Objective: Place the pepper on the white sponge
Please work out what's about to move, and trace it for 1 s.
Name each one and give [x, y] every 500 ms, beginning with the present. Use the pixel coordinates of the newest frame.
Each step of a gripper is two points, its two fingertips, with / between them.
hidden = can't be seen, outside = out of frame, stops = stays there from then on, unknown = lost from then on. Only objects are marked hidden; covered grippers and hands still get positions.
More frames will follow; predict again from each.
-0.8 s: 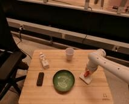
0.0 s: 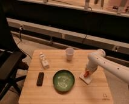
robot's right gripper: [89, 74]/[88, 74] [89, 74]/[88, 74] [90, 76]/[86, 72]

